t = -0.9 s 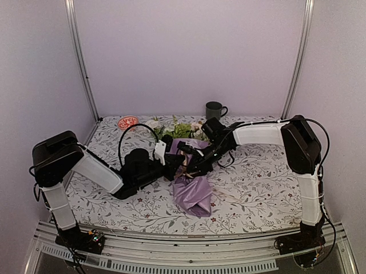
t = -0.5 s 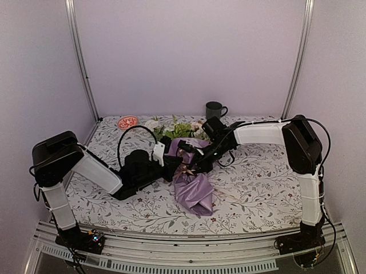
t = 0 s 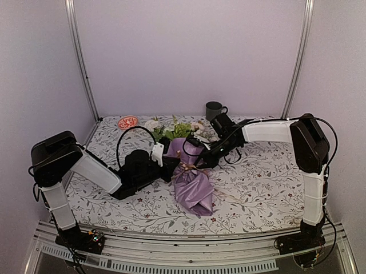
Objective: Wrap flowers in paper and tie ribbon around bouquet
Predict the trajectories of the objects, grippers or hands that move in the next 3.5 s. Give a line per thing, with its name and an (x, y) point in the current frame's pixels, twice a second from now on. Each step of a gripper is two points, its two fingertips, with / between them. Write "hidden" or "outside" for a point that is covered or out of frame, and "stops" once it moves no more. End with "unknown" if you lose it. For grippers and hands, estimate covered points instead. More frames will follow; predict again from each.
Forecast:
robot's left gripper: (179, 160)/(179, 160) (176, 163)/(176, 163) (172, 167)/(172, 167) (172, 156)/(172, 156) (173, 161)/(173, 161) (166, 161)/(174, 164) (128, 142)/(149, 142) (98, 150)/(118, 146)
robot's right gripper: (194, 168)/(194, 168) (193, 156)/(193, 156) (208, 158)/(208, 158) (216, 190)/(216, 190) (223, 204)/(223, 204) (218, 197)/(226, 196) (272, 124)/(285, 130) (284, 134)/(299, 141)

